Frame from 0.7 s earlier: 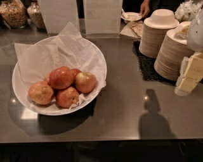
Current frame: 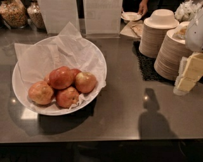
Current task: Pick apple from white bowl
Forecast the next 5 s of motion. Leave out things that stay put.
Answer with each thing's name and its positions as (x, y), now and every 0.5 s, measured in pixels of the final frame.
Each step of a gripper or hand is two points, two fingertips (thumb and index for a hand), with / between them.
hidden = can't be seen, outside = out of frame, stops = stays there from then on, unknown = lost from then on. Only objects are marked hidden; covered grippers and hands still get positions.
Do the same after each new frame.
robot gripper with yellow fingers: (179, 93)/(174, 36) (152, 87)/(141, 37) (132, 83)/(118, 33) (117, 79)/(99, 28) (106, 75)/(85, 20) (95, 70)/(73, 12) (83, 66)/(62, 4) (78, 69)/(58, 6) (76, 73)/(56, 9) (75, 81)/(52, 16) (73, 89)/(50, 28)
human hand on the left: (123, 12)/(121, 14) outside outside outside (127, 16)/(124, 17) (128, 16)/(124, 17) (128, 16)/(124, 17) (127, 12)/(123, 12) (124, 13)/(122, 14) (124, 14)/(122, 15) outside

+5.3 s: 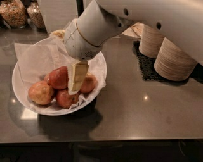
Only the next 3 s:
red apple: (61, 78) (61, 78) (61, 78) (61, 78) (61, 78) (60, 75) (59, 67)
robot gripper with yellow fingers: (72, 93)/(51, 35) (70, 92)/(51, 39) (68, 92)/(50, 42) (66, 94)/(48, 44) (64, 92)/(47, 49) (61, 89)/(50, 58) (57, 81)/(51, 57)

